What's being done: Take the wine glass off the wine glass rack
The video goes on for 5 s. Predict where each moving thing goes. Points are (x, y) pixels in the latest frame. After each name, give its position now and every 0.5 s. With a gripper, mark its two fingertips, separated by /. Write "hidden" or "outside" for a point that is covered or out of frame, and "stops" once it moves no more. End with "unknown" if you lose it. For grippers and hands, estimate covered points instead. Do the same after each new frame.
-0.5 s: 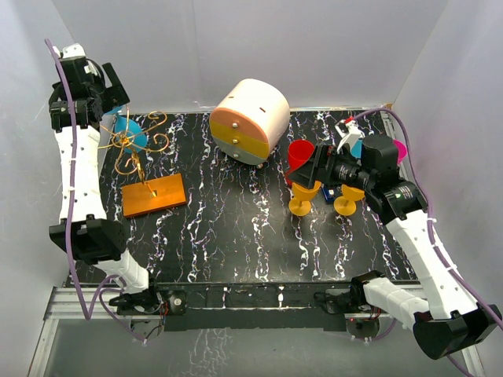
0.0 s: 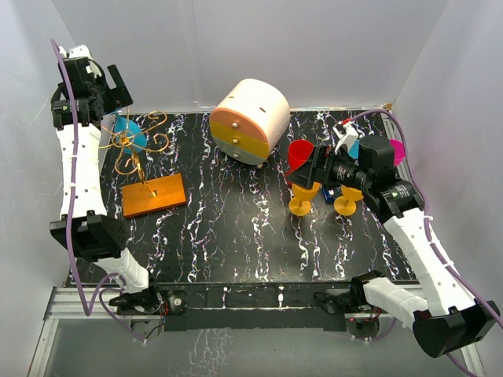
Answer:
blue plastic wine glass: (127, 130) (127, 130) (127, 130) (127, 130) (129, 127) (131, 126) (124, 129) (106, 122) (97, 89) (124, 57) (219, 113)
robot's left gripper: (93, 109)/(124, 98) (98, 112)/(128, 101) (100, 111)/(125, 102) (101, 110)/(124, 102) (100, 108)/(123, 99) (106, 104)/(130, 96) (98, 107)/(123, 99) (75, 108)/(101, 98) (57, 78)/(83, 63) (81, 51)/(94, 37) (188, 106)/(185, 92)
robot's right gripper: (287, 176)/(307, 175) (286, 175)/(305, 174) (286, 176)/(305, 175) (286, 176)/(305, 176) (286, 177)/(304, 177) (285, 178)/(304, 178) (285, 177)/(303, 177) (284, 177)/(301, 177) (284, 176)/(301, 177) (280, 160)/(293, 164) (289, 121)/(287, 123)

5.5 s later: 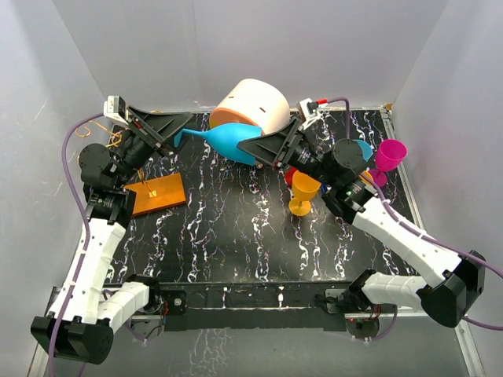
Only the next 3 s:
blue plastic wine glass: (226, 142) (239, 150) (264, 185) (285, 214) stops
robot's left gripper: (195, 124)/(191, 113) (196, 138)/(197, 124) (164, 144)/(180, 132) (149, 147)/(173, 136) (144, 146)/(169, 136) (151, 135)/(180, 131) (166, 129)/(199, 138)
robot's right gripper: (239, 142)/(239, 145) (246, 146)/(246, 147) (258, 186)/(259, 186) (276, 213)/(277, 213) (272, 213)/(283, 211) (275, 164)/(307, 160) (319, 140)/(354, 143)

